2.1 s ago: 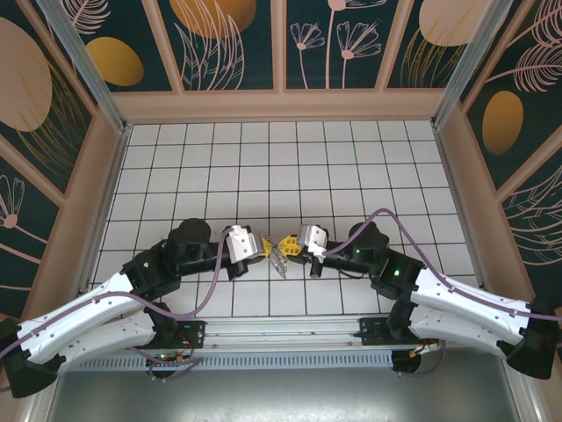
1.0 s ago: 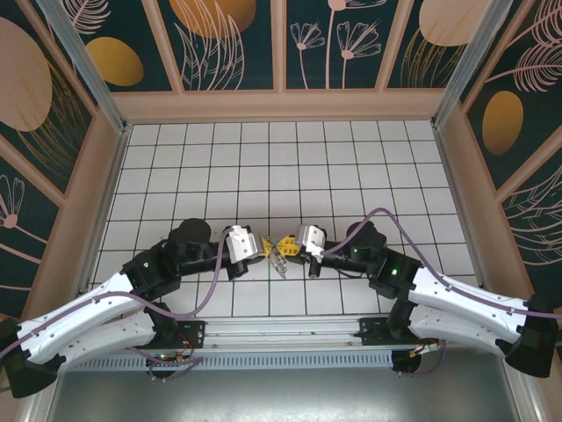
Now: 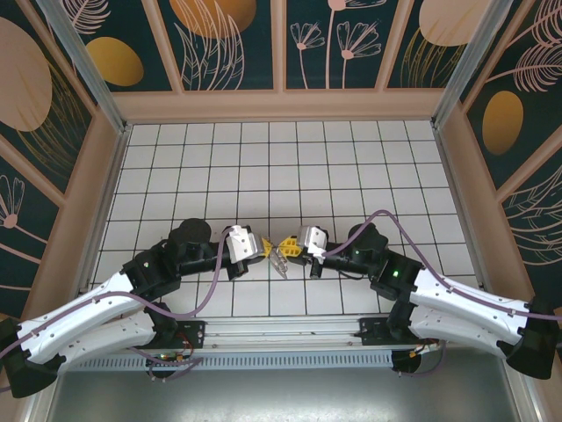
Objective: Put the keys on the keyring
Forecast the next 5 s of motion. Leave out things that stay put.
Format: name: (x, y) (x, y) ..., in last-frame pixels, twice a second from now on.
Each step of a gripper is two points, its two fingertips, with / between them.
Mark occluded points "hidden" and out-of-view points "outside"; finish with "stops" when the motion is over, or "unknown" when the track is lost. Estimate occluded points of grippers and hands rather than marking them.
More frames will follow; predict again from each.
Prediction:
large metal keyring with small rings: (274, 258) (271, 251) (271, 243) (270, 239) (270, 238) (270, 239) (269, 237) stops
robot's left gripper: (271, 247)/(271, 247) (271, 247)/(271, 247) (270, 239)/(270, 239) (271, 236)/(271, 236) stops
robot's right gripper: (280, 247)/(280, 247) (278, 250)/(278, 250) (276, 244)/(276, 244) (277, 240)/(277, 240) (279, 238)/(279, 238) (281, 236)/(281, 236) (278, 237)/(278, 237) (276, 236)/(276, 236) stops

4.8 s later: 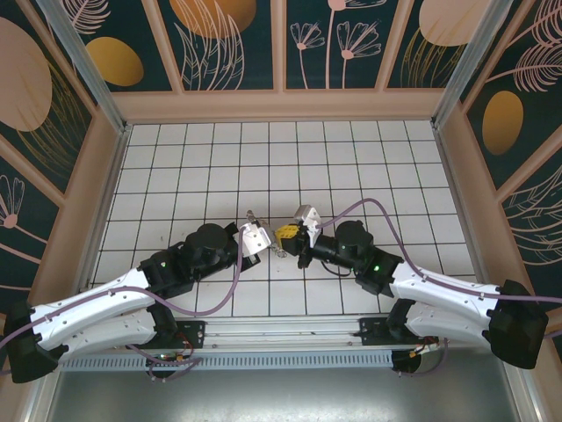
large metal keyring with small rings: (267, 234) (267, 233) (267, 233) (267, 235) (267, 237) (274, 251) (275, 252) stops
robot's left gripper: (270, 234)/(270, 234) (271, 234)/(271, 234) (271, 234)/(271, 234) (270, 236)/(270, 236) (270, 237)/(270, 237) (272, 242)/(272, 242) (274, 245)/(274, 245) (277, 249)/(277, 249) stops
robot's right gripper: (277, 232)/(277, 232) (280, 229)/(280, 229) (279, 230)/(279, 230) (277, 235)/(277, 235) (277, 236)/(278, 235) (278, 239)/(283, 229) (284, 246)/(288, 234) (280, 250)/(281, 245) (279, 247)/(279, 247) (278, 252)/(278, 251) (279, 252)/(279, 252)

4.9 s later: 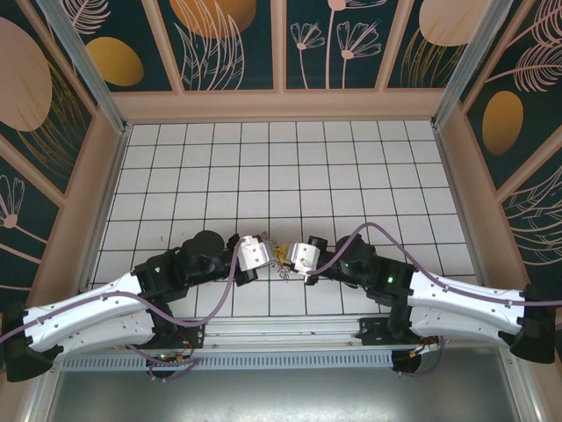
large metal keyring with small rings: (276, 256) (275, 257) (274, 259) (274, 259) (273, 259) (275, 258) (279, 255) (278, 258) (281, 251) (279, 257) (288, 260)

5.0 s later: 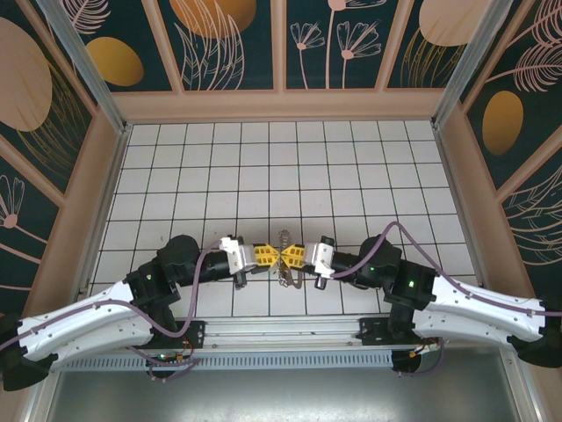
large metal keyring with small rings: (288, 260) (281, 249) (278, 253) (278, 257) (276, 248) (278, 252) (277, 257) (277, 247) (279, 255) stops
robot's left gripper: (280, 256)/(280, 256) (277, 245)/(278, 247) (273, 252)/(273, 252) (276, 255)/(276, 255) (279, 244)/(281, 250) (278, 251)/(278, 251) (277, 255)/(277, 255) (279, 243)/(281, 248) (281, 249)/(281, 249) stops

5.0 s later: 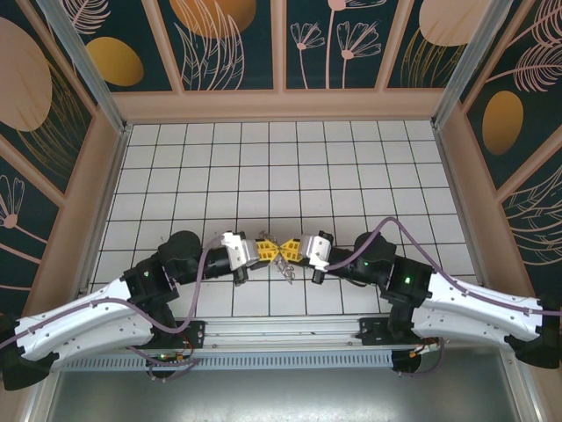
large metal keyring with small rings: (278, 258) (277, 253) (274, 261) (274, 263) (273, 265) (273, 267) (272, 267) (273, 268) (273, 270) (273, 268) (271, 266)
robot's left gripper: (279, 250)/(279, 251) (278, 250)/(278, 250) (273, 253)/(273, 253) (274, 257)/(274, 257) (275, 260)/(275, 260) stops
robot's right gripper: (281, 249)/(281, 249) (281, 250)/(281, 250) (281, 256)/(283, 246) (284, 267)/(286, 254) (281, 268)/(283, 256) (281, 262)/(281, 262) (278, 257)/(278, 257) (288, 259)/(292, 245) (282, 266)/(285, 251) (280, 263)/(281, 259) (278, 261)/(278, 261)

